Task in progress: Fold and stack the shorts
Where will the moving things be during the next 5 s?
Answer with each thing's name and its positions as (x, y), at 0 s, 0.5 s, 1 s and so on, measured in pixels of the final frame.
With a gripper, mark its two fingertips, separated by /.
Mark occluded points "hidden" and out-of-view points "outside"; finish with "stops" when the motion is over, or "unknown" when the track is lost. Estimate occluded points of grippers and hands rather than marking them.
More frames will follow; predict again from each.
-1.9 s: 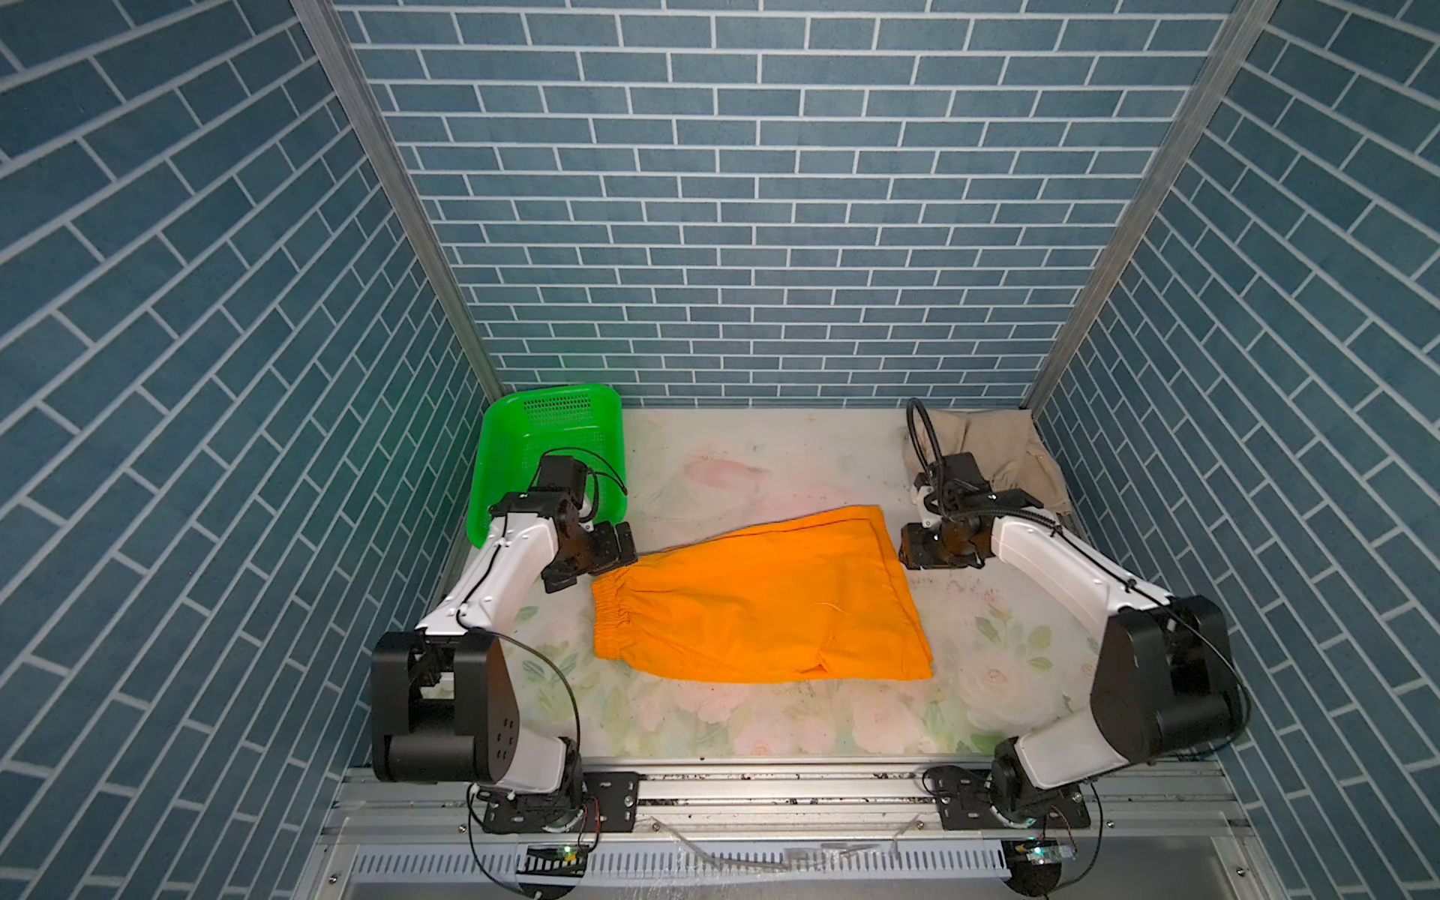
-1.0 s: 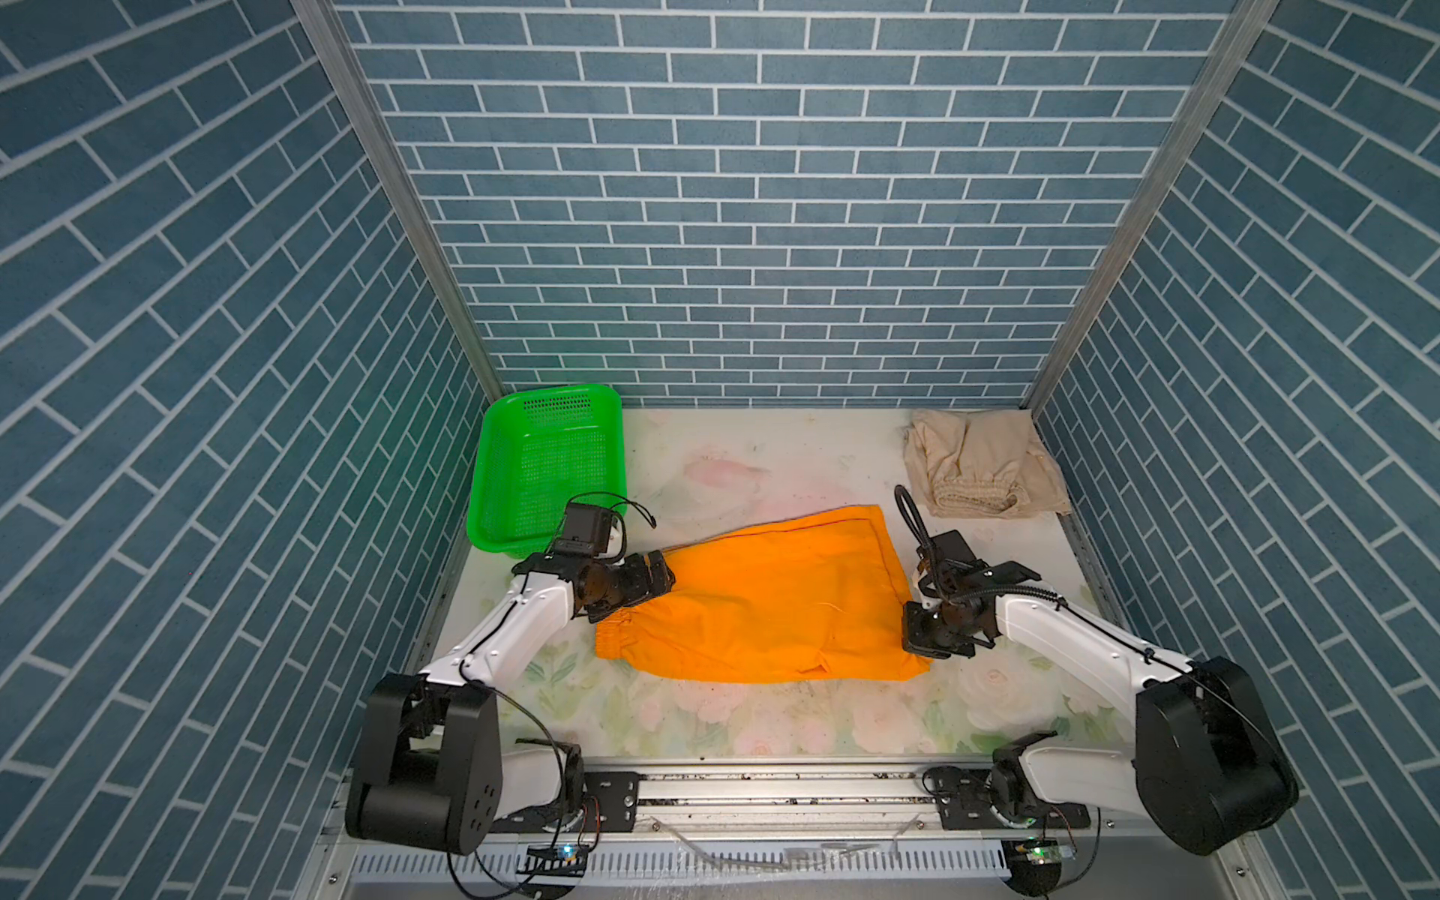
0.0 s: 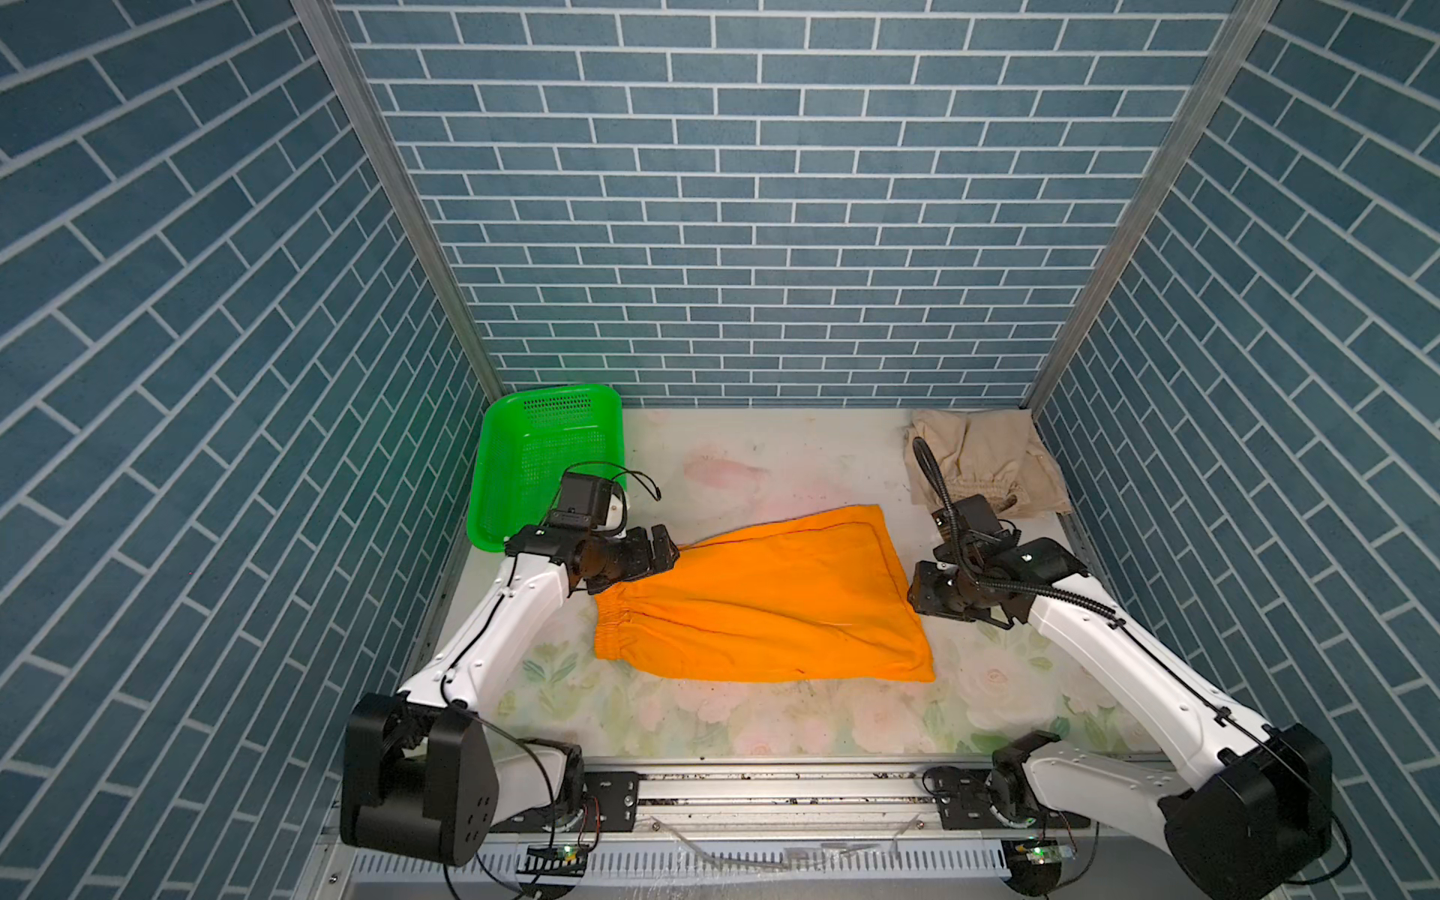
orange shorts: (778, 603) (783, 604) (785, 605) (784, 604) (783, 603) (784, 603) (794, 599) (796, 598) (788, 598) (782, 599) (743, 605)
robot's left gripper: (627, 572)/(678, 555) (627, 612)/(677, 593) (650, 617)/(701, 604) (526, 552)/(586, 523) (481, 594)/(530, 547) (493, 598)/(539, 552) (504, 600)/(546, 553) (568, 630)/(590, 579) (605, 631)/(626, 582) (623, 612)/(639, 582) (624, 575)/(627, 573)
robot's right gripper: (909, 598)/(932, 602) (892, 641)/(896, 642) (912, 641)/(920, 645) (741, 603)/(766, 582) (614, 673)/(630, 626) (624, 669)/(633, 624) (641, 642)/(642, 639) (643, 624)/(644, 621) (633, 621)/(635, 618) (630, 623)/(631, 620) (664, 619)/(681, 594)

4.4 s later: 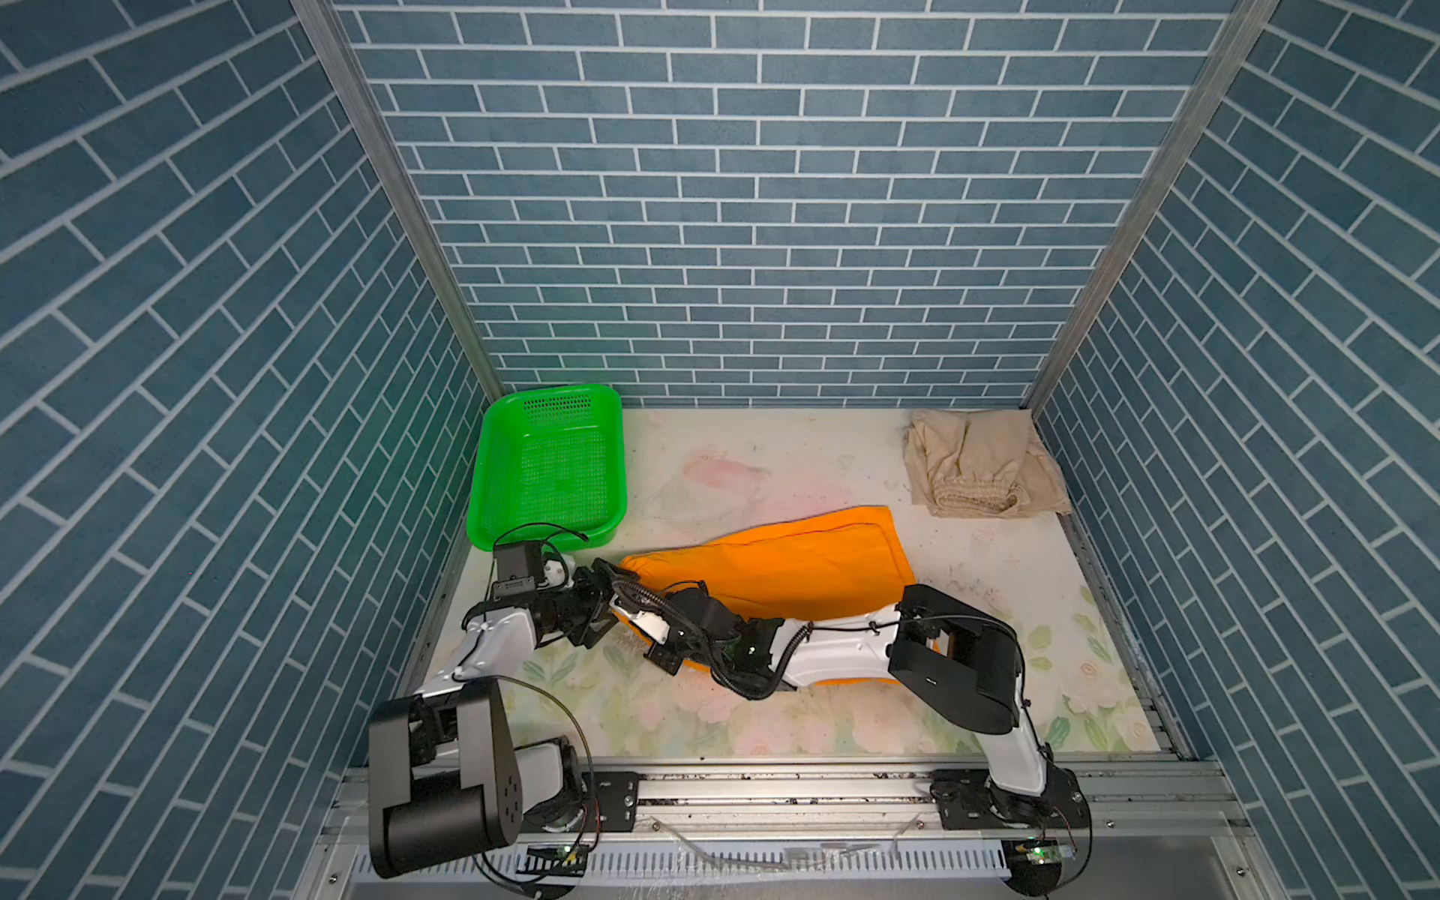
orange shorts: (788, 598) (748, 604) (704, 617) (699, 625) (713, 627) stops
robot's left gripper: (619, 616)/(638, 577) (631, 582)/(633, 580) (559, 538)/(563, 536) (623, 551)/(628, 550) (683, 555)/(687, 554) (738, 572)/(741, 572) (728, 582)/(785, 590) (651, 580)/(709, 576) (646, 601)/(701, 593) (651, 581)/(703, 573) (677, 569)/(723, 559)
robot's right gripper: (630, 622)/(632, 619) (649, 628)/(665, 602) (790, 650)/(803, 638) (800, 685)/(807, 679) (803, 691)/(808, 687) (795, 688)/(800, 683) (807, 676)/(828, 659) (782, 659)/(811, 640) (757, 658)/(781, 646) (745, 644)/(747, 644) (766, 677)/(774, 675)

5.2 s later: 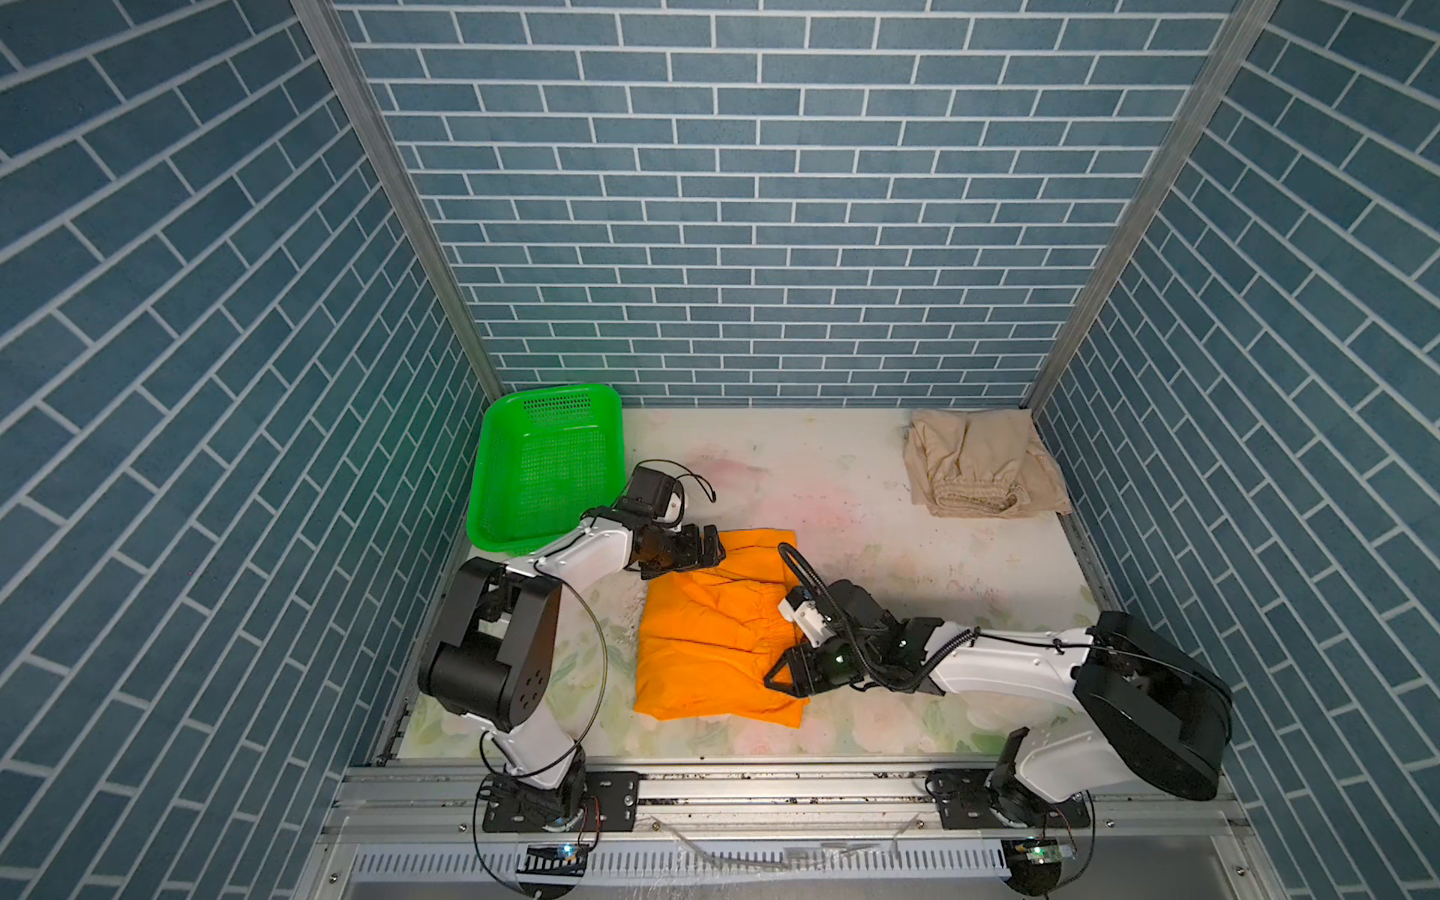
beige folded shorts: (983, 463) (983, 463) (983, 463) (983, 463) (983, 463) (983, 463) (983, 463) (983, 463) (983, 463) (985, 463) (958, 501)
robot's left gripper: (677, 565)/(724, 555) (671, 547)/(720, 540) (680, 563)/(725, 553) (676, 571)/(723, 564) (686, 576)/(735, 571) (669, 622)/(720, 615) (659, 637)/(711, 631) (647, 612)/(702, 606) (629, 620)/(685, 610) stops
robot's right gripper: (767, 681)/(784, 678) (773, 604)/(790, 598) (763, 600)/(776, 597) (783, 593)/(804, 583) (809, 646)/(831, 622) (798, 617)/(799, 616) (804, 621)/(830, 605) (858, 515)/(909, 506) (901, 485)/(950, 473) (921, 495)/(956, 484) (936, 511)/(938, 510)

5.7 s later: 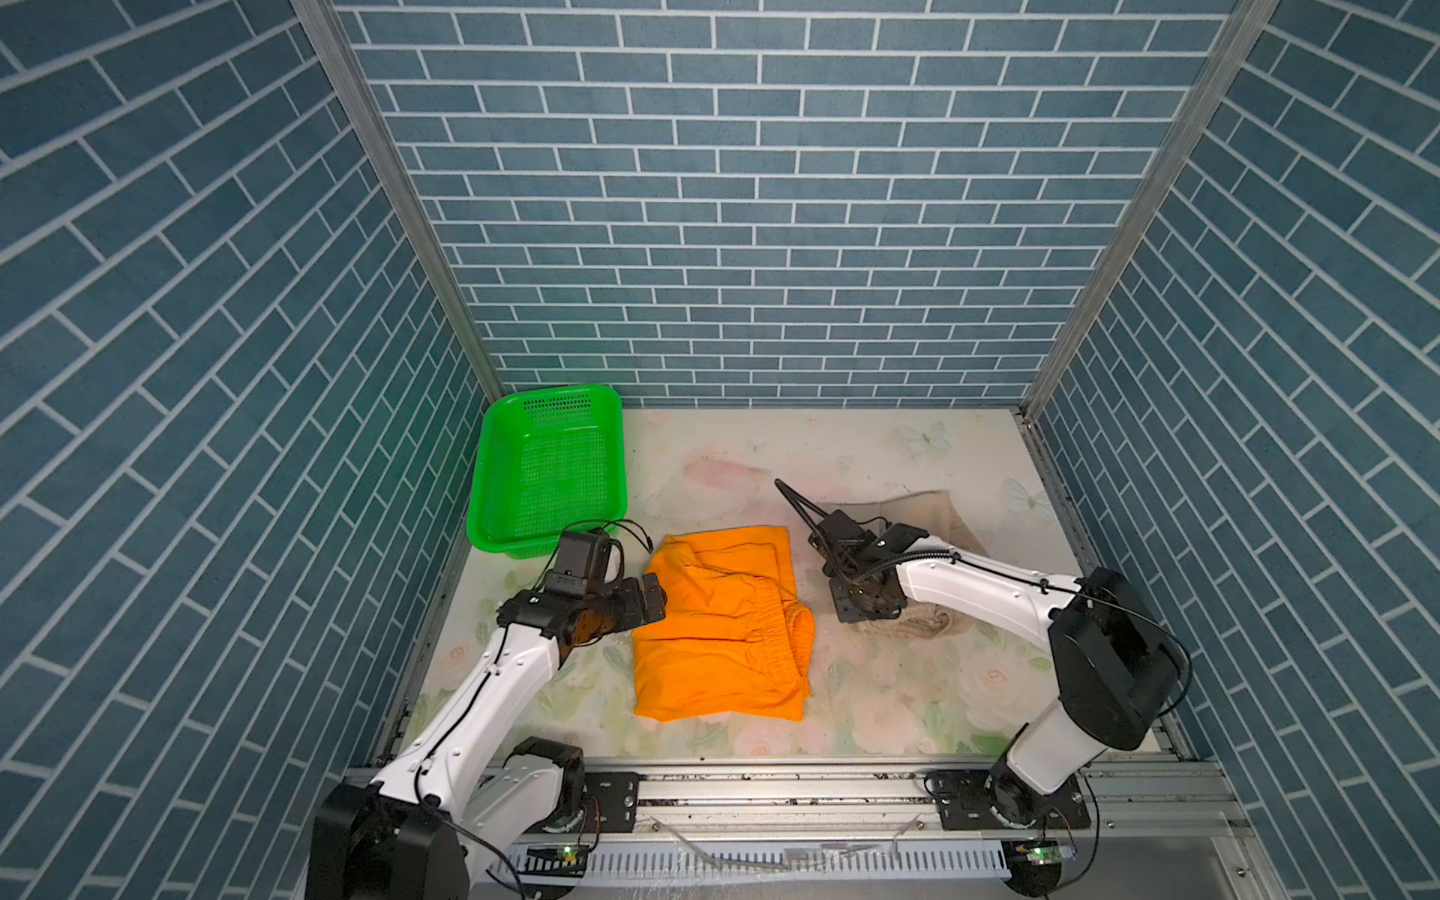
orange shorts: (724, 625) (724, 625) (723, 625) (718, 625) (716, 612) (779, 569) (862, 553) (916, 561) stops
robot's left gripper: (612, 614)/(665, 598) (619, 625)/(669, 605) (626, 649)/(673, 626) (637, 650)/(680, 629) (666, 640)/(668, 639) (721, 567)/(723, 567) (836, 534)/(839, 534) (852, 563)/(869, 563) (832, 540)/(882, 539) (789, 504)/(836, 502) (814, 498)/(856, 498)
robot's right gripper: (857, 606)/(867, 603) (805, 605)/(851, 599) (774, 641)/(817, 640) (748, 629)/(783, 628) (744, 614)/(747, 614) (797, 535)/(800, 536) (926, 513)/(929, 515) (946, 542)/(955, 547) (956, 496)/(994, 507) (841, 603)/(884, 585) (834, 612)/(876, 594)

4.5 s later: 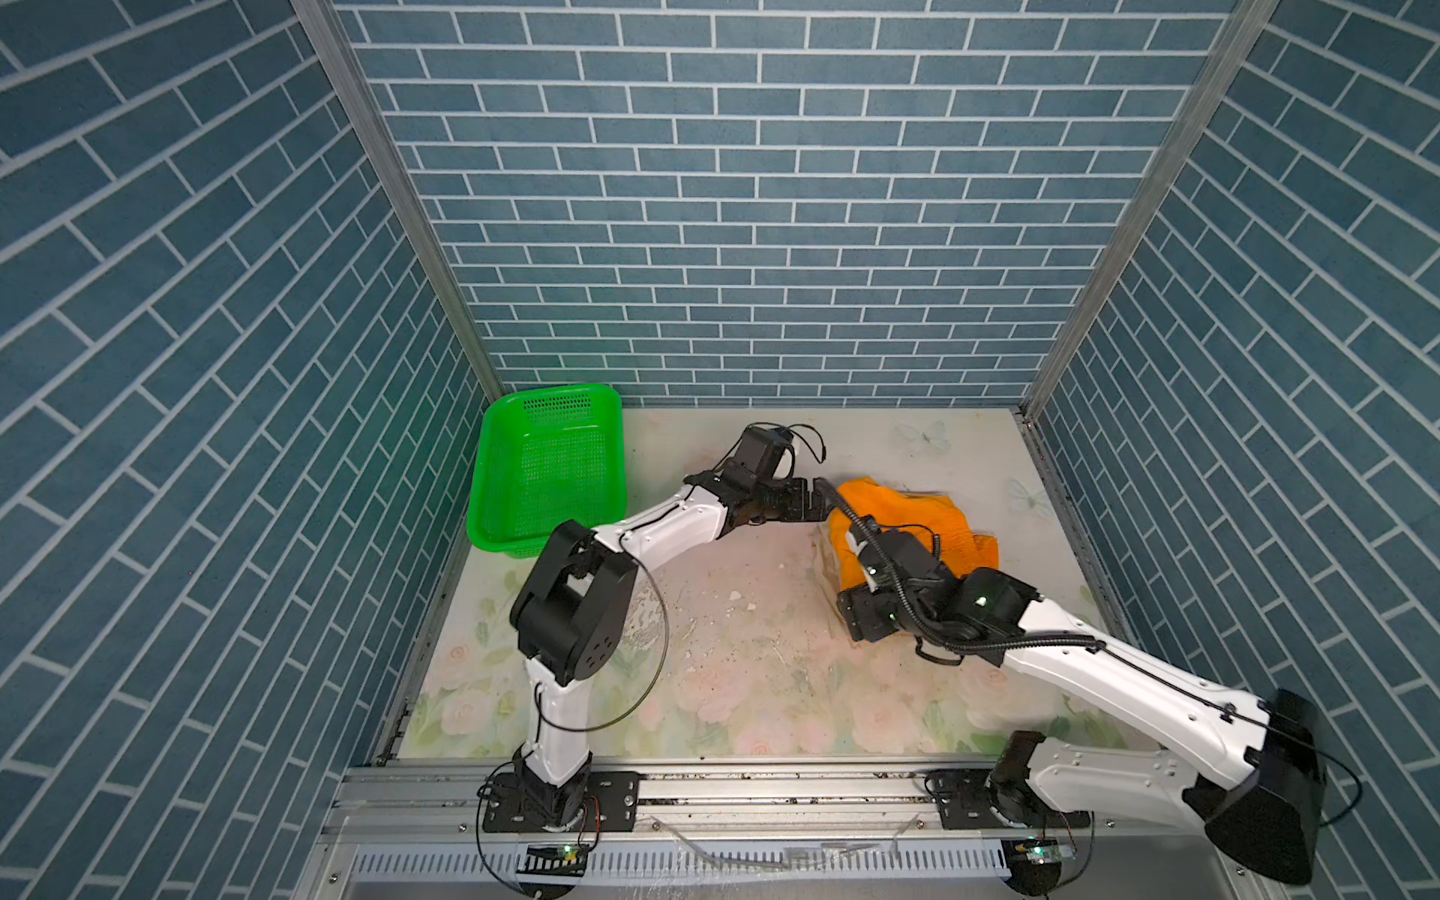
orange shorts: (916, 560) (916, 560) (916, 560) (916, 560) (916, 562) (917, 563) (918, 565) (933, 549) (948, 529) (953, 517) (952, 516)
beige folded shorts: (909, 567) (910, 567) (912, 567) (914, 567) (915, 568) (917, 569) (918, 569) (933, 554) (948, 535) (954, 524) (954, 522)
robot's left gripper: (789, 504)/(836, 502) (814, 498)/(856, 498) (830, 514)/(849, 513) (846, 507)/(851, 506) (811, 499)/(849, 493) (677, 474)/(726, 461) (634, 557)/(688, 543) (634, 566)/(688, 552) (628, 580)/(683, 566) (621, 590)/(676, 575) (627, 593)/(682, 579)
robot's right gripper: (841, 603)/(884, 585) (834, 612)/(876, 594) (858, 610)/(872, 605) (863, 620)/(865, 619) (828, 619)/(871, 602) (818, 578)/(868, 553) (829, 608)/(876, 579) (848, 584)/(884, 568) (873, 504)/(907, 491) (869, 465)/(912, 447) (904, 555)/(950, 526)

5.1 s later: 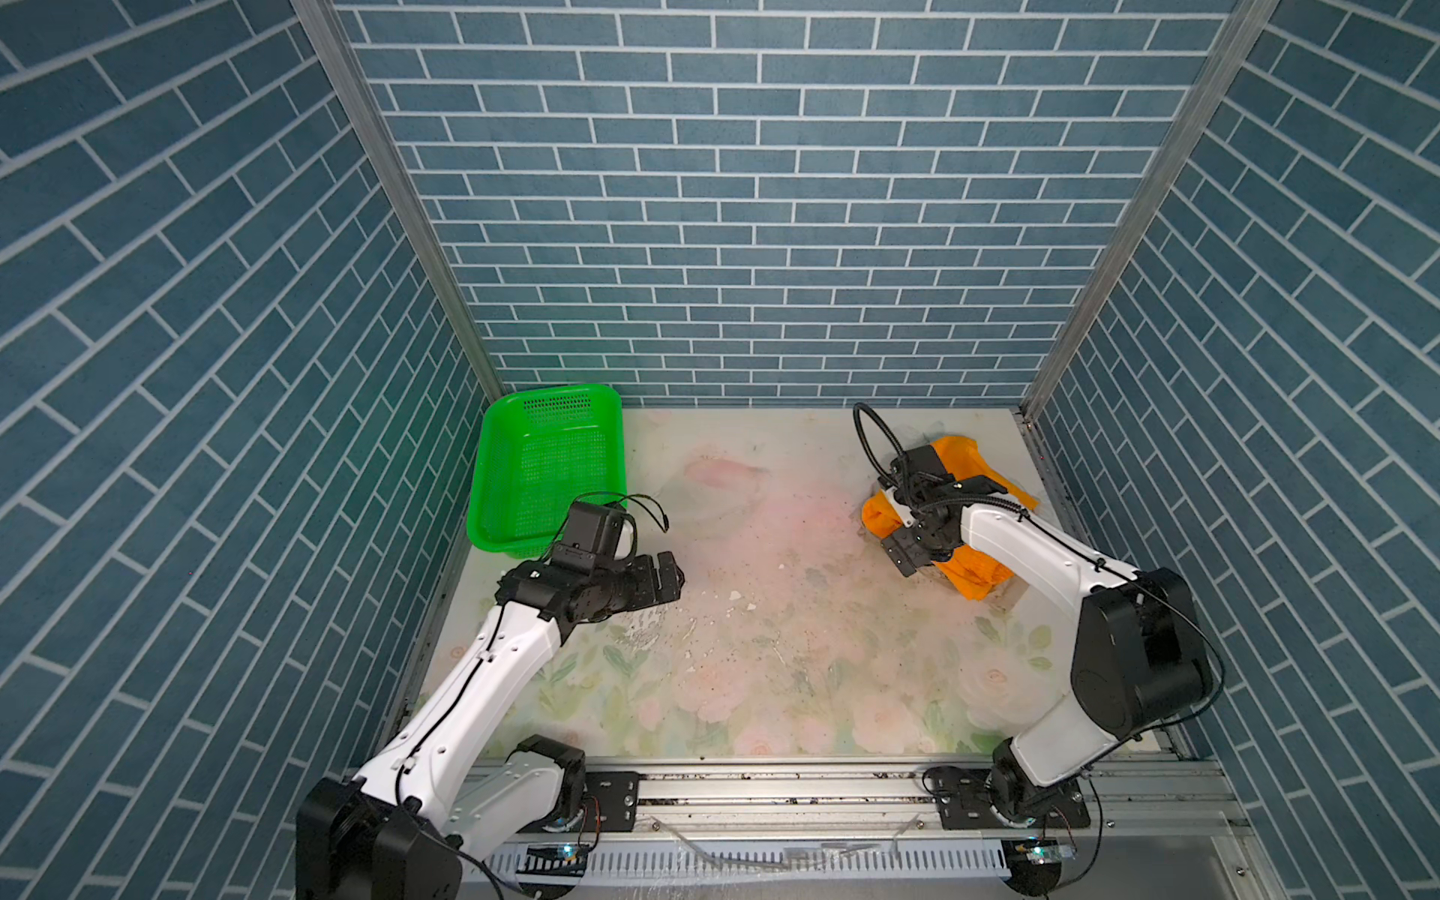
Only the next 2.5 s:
orange shorts: (952, 515) (952, 515) (966, 489) (982, 461) stops
beige folded shorts: (954, 522) (954, 522) (968, 497) (982, 470) stops
robot's left gripper: (628, 593)/(683, 579) (625, 593)/(681, 579) (614, 596)/(671, 582) (582, 587)/(644, 574) (518, 583)/(579, 567) (539, 546)/(595, 537)
robot's right gripper: (904, 558)/(949, 527) (906, 571)/(943, 539) (917, 514)/(953, 491) (912, 458)/(958, 443) (965, 495)/(1027, 498) (949, 542)/(1005, 546)

